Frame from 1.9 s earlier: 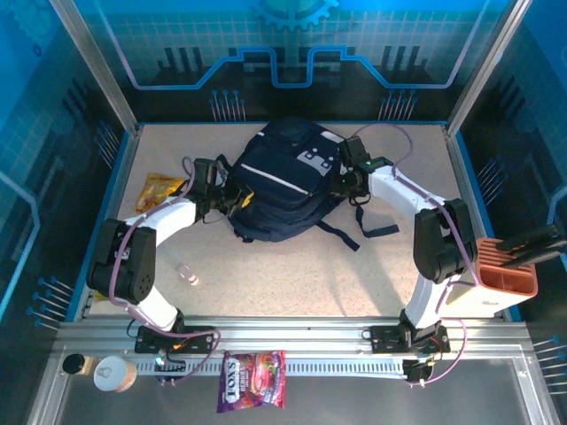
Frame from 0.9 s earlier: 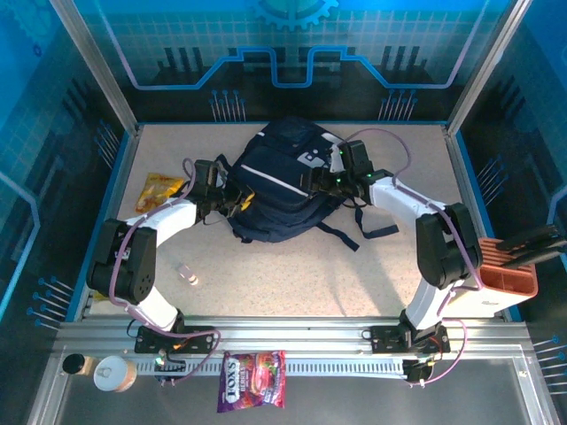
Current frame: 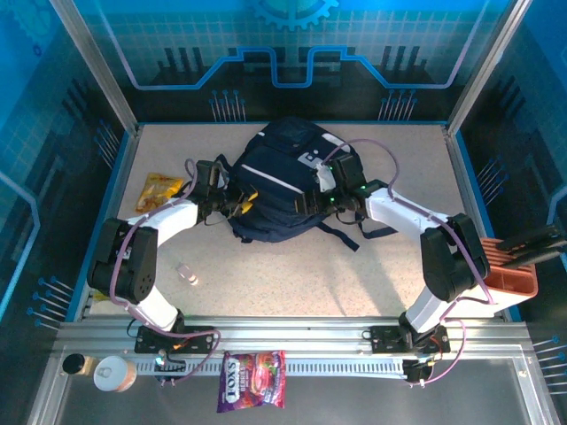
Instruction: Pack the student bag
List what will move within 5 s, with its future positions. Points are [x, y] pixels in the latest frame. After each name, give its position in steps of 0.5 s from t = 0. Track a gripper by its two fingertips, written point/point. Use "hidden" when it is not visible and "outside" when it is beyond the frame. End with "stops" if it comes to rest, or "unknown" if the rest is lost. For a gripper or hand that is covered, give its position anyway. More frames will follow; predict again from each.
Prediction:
navy blue backpack: [294, 180] [294, 180] [295, 180] [296, 180] [296, 180] [296, 180] [296, 180] [296, 180] [300, 182] [307, 185] [310, 187]
robot's left gripper: [252, 202]/[257, 195] [252, 202]/[257, 195] [256, 206]/[260, 198] [249, 209]/[259, 199] [277, 207]/[290, 206] [283, 213]/[292, 215] [287, 214]/[288, 214] [284, 213]/[284, 213] [272, 201]/[272, 201] [309, 209]/[309, 209] [314, 212]/[314, 212]
robot's right gripper: [298, 207]/[311, 206] [307, 211]/[311, 210] [291, 217]/[292, 216] [294, 213]/[311, 207] [319, 196]/[337, 202] [318, 198]/[332, 206] [311, 197]/[318, 205] [310, 196]/[311, 197] [334, 187]/[335, 187] [355, 178]/[365, 190] [339, 199]/[348, 211]

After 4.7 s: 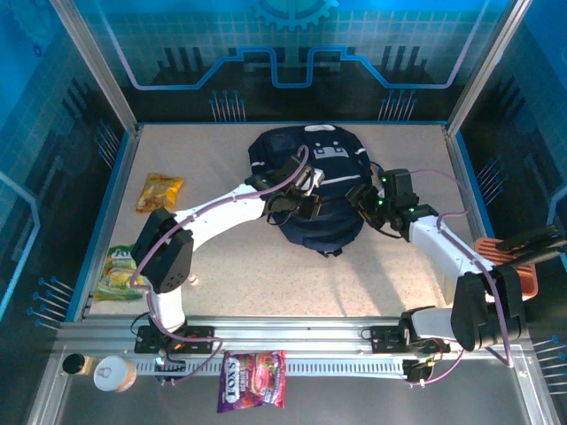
small pink bottle: [186, 274] [186, 274] [186, 274] [186, 274] [186, 274] [186, 274] [186, 274] [186, 274] [186, 274] [191, 268] [215, 240]
robot's left gripper: [315, 209]/[315, 210] [314, 212]/[314, 213] [314, 212]/[315, 213] [314, 213]/[314, 213] [313, 213]/[313, 214] [283, 211]/[284, 211] [269, 192]/[276, 193] [212, 224]/[234, 217] [175, 263]/[195, 246] [178, 278]/[190, 267] [197, 255]/[202, 250]
robot's right gripper: [350, 197]/[360, 209] [339, 198]/[348, 210] [339, 193]/[349, 205] [344, 191]/[354, 204] [338, 191]/[344, 198] [342, 195]/[346, 200] [344, 191]/[353, 199] [332, 181]/[355, 190] [325, 183]/[350, 190] [324, 183]/[348, 190] [315, 183]/[337, 189]

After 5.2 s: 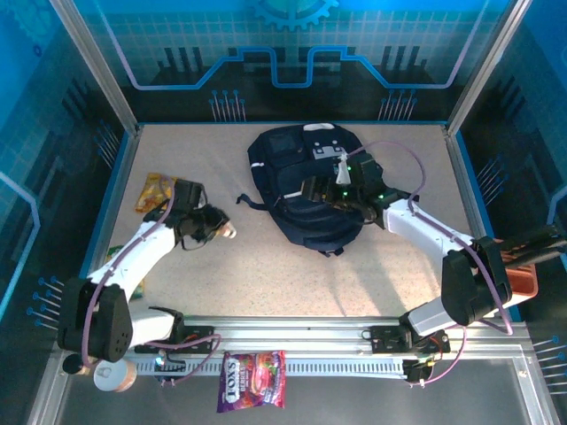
small pink bottle: [224, 228] [260, 198] [284, 177] [290, 173] [314, 175] [353, 181] [366, 189] [364, 193] [356, 196] [339, 191] [332, 196]
robot's left gripper: [221, 227]/[226, 222] [275, 185]/[279, 181] [285, 173]/[288, 168] [288, 169]/[290, 164] [278, 186]/[290, 172] [297, 190]/[319, 195] [309, 196]/[326, 211] [315, 194]/[322, 200] [321, 188]/[325, 190] [331, 170]/[334, 172] [319, 170]/[330, 175]
robot's right gripper: [304, 189]/[323, 196] [291, 188]/[302, 194] [286, 181]/[292, 188] [290, 172]/[291, 176] [314, 177]/[315, 181] [361, 186]/[365, 190] [369, 192]/[373, 196] [369, 192]/[373, 196] [356, 200]/[361, 204] [339, 183]/[344, 190] [338, 180]/[346, 189]

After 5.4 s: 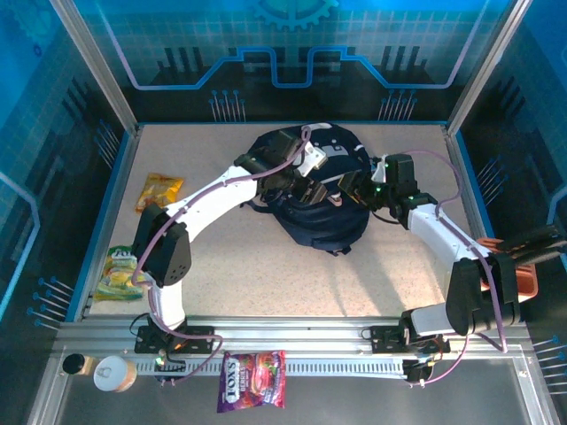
small pink bottle: [333, 197] [334, 198] [333, 195] [331, 193] [330, 192] [329, 191] [324, 184] hidden hidden hidden hidden
robot's left gripper: [307, 182]/[321, 193] [308, 196]/[321, 212] [315, 188]/[317, 191] [316, 178]/[317, 179] [315, 176]/[317, 177] [314, 175]/[316, 177] [313, 172]/[315, 173] [312, 173]/[314, 174] [309, 178]/[322, 184] [264, 178]/[281, 174] [273, 183]/[283, 178]
robot's right gripper: [340, 183]/[348, 191] [341, 185]/[349, 192] [347, 190]/[355, 197] [329, 187]/[341, 190] [328, 183]/[338, 186] [327, 193]/[338, 194] [323, 177]/[328, 182] [337, 182]/[345, 191] [341, 191]/[348, 196] [355, 202]/[369, 211] [345, 197]/[371, 210]

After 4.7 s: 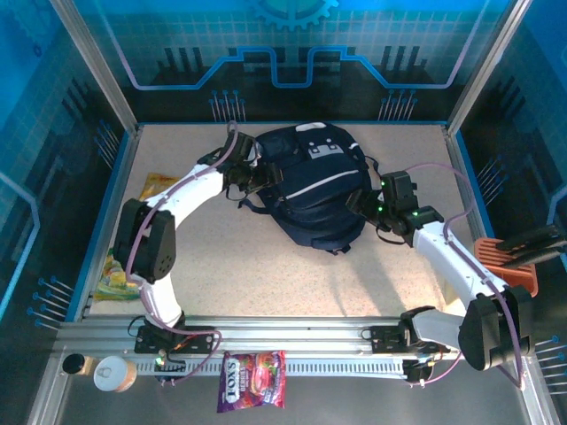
navy blue backpack: [311, 184] [311, 184] [314, 184] [326, 184] [338, 184] [338, 184] [339, 183] [338, 183] [338, 183] [334, 183] [320, 183]
robot's left gripper: [264, 185]/[279, 180] [276, 183]/[284, 179] [283, 185]/[284, 185] [307, 187]/[307, 187] [314, 188]/[314, 188] [314, 187]/[315, 187] [314, 187]/[315, 186] [314, 189]/[315, 188] [312, 187]/[312, 187] [310, 186]/[311, 186] [274, 184]/[281, 175]
robot's right gripper: [353, 202]/[370, 213] [341, 196]/[368, 209] [329, 198]/[358, 207] [313, 209]/[328, 214] [311, 205]/[320, 209] [313, 203]/[320, 207] [321, 207]/[324, 209] [347, 216]/[351, 218] [342, 214]/[352, 215] [344, 214]/[344, 214] [321, 205]/[321, 205]

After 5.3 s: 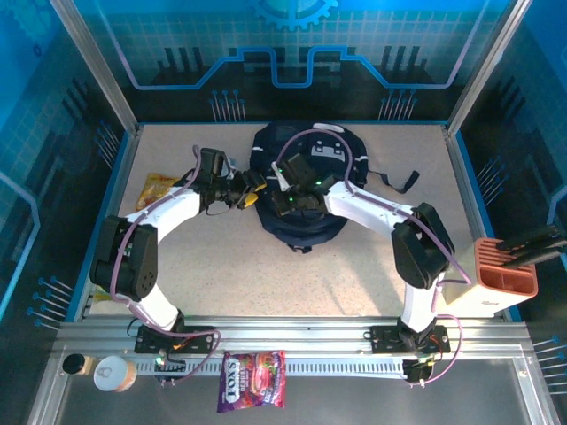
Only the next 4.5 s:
robot's left gripper: [257, 196]/[265, 185] [260, 193]/[264, 186] [262, 190]/[262, 189] [262, 190]/[262, 189] [258, 186]/[259, 186] [259, 187]/[259, 187] [227, 179]/[249, 166] [161, 211]/[190, 196] [161, 213]/[191, 204] [181, 202]/[210, 200]
robot's right gripper: [279, 202]/[279, 202] [269, 203]/[269, 203] [277, 208]/[277, 207] [312, 212]/[312, 212] [335, 211]/[335, 211] [343, 198]/[348, 197] [351, 181]/[384, 179] [386, 199]/[419, 204] [382, 199]/[414, 201] [370, 201]/[400, 198]

